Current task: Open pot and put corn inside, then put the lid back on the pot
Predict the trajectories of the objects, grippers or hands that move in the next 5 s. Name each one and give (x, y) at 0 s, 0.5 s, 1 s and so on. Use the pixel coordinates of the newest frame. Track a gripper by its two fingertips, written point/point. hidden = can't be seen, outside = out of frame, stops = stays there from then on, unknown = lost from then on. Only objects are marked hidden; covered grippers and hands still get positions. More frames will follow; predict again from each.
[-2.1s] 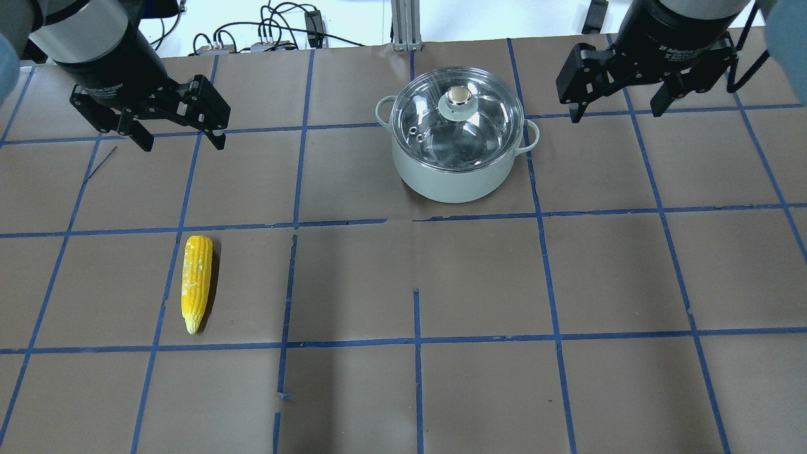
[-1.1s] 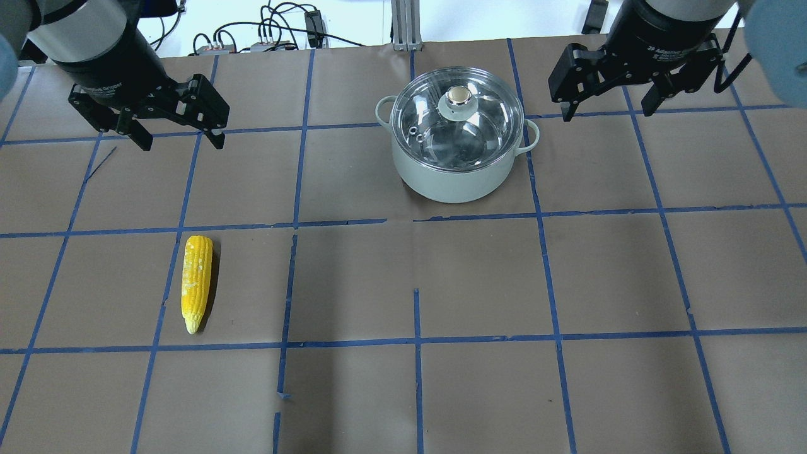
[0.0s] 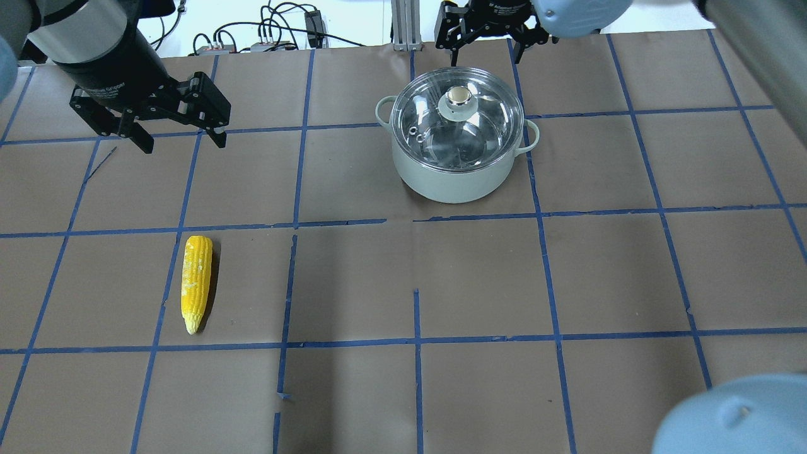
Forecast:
glass pot lid: (456, 119) (456, 119) (456, 119) (456, 119) (456, 119) (456, 119) (459, 113) (480, 89) (543, 70) (576, 105) (591, 152)
robot's left gripper: (154, 147)/(221, 141) (157, 144)/(224, 139) (161, 144)/(228, 139) (160, 145)/(227, 140) (160, 146)/(227, 141) (159, 146)/(226, 141) (159, 146)/(226, 141) (157, 163)/(224, 160) (134, 209)/(190, 208) (152, 247)/(199, 248) (156, 255)/(200, 255)
robot's right gripper: (454, 62)/(511, 61) (435, 68)/(485, 65) (433, 82)/(479, 79) (433, 94)/(477, 91) (435, 95)/(476, 92) (444, 98)/(468, 96) (444, 92)/(469, 90) (466, 65)/(493, 62) (530, 37)/(563, 34) (558, 72)/(595, 70) (578, 126)/(616, 124)

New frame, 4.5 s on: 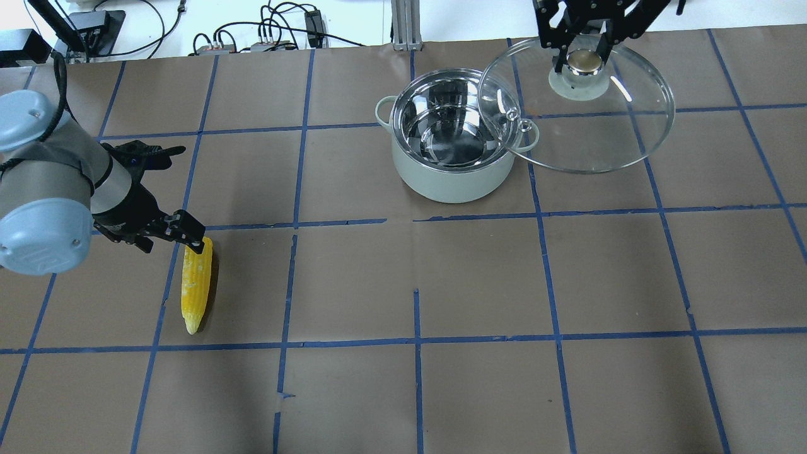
glass pot lid: (576, 105) (591, 152) (601, 191) (600, 203) (598, 201) (597, 195) (597, 193) (598, 194) (598, 194) (598, 193) (580, 164)
yellow corn cob: (197, 282) (197, 282) (197, 282) (195, 279) (211, 258) (266, 213) (353, 163) (408, 131) (426, 124) (440, 130) (443, 132)
robot's left gripper: (152, 247)/(199, 248) (156, 255)/(200, 255) (171, 258)/(212, 257) (185, 261)/(207, 260) (202, 235)/(211, 235) (260, 182)/(270, 182) (345, 127)/(355, 127) (408, 95)/(418, 95) (427, 96)/(437, 96) (398, 76)/(441, 76) (326, 60)/(377, 56)
robot's right gripper: (558, 72)/(595, 70) (578, 126)/(616, 124) (582, 159)/(620, 158) (580, 175)/(618, 174) (581, 165)/(620, 164) (580, 160)/(618, 159) (580, 159)/(619, 158) (581, 160)/(619, 160) (581, 160)/(619, 160) (580, 159)/(619, 159) (572, 136)/(610, 135)

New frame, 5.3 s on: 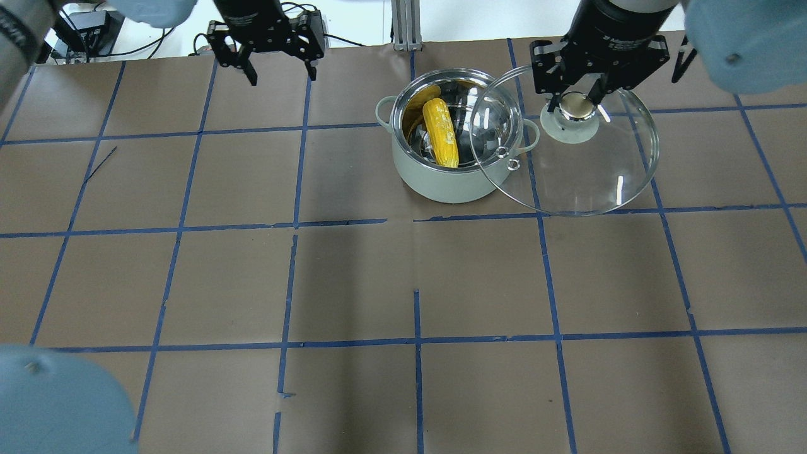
glass pot lid: (564, 137) (503, 120) (480, 105) (471, 112) (465, 117) (461, 122) stops
robot's left gripper: (255, 81)/(309, 76) (163, 125)/(230, 123) (146, 139)/(218, 136) (135, 139)/(210, 137) (137, 147)/(210, 147) (151, 161)/(221, 160) (156, 163)/(225, 162) stops
robot's right gripper: (547, 107)/(582, 107) (487, 89)/(518, 89) (467, 80)/(494, 79) (458, 89)/(484, 89) (452, 95)/(478, 94) (448, 101)/(473, 100) (447, 102)/(472, 100) (446, 101)/(471, 100) (445, 101)/(470, 99) (436, 84)/(476, 82) (438, 59)/(491, 56)

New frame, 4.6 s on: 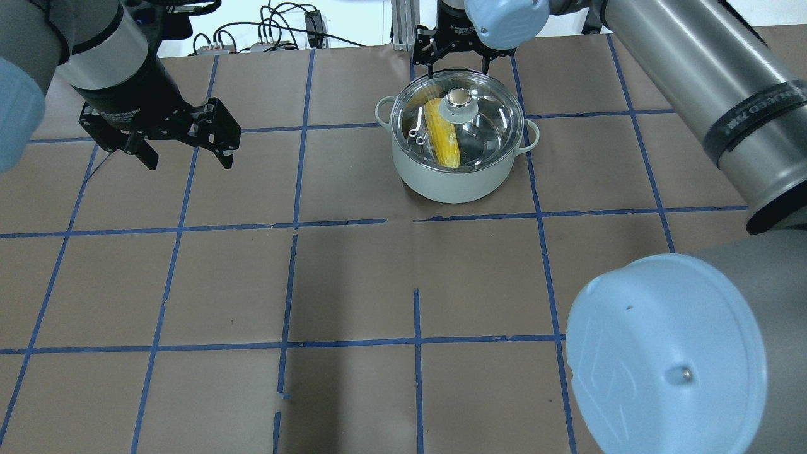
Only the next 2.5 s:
robot's left gripper: (158, 163)/(227, 162) (158, 163)/(227, 161) (158, 163)/(227, 161) (159, 162)/(228, 160) (172, 155)/(239, 151) (163, 153)/(231, 149)
robot's right gripper: (432, 75)/(481, 72) (445, 52)/(499, 49) (500, 43)/(560, 40) (552, 84)/(618, 86) (568, 110)/(641, 112) (571, 117)/(646, 118)

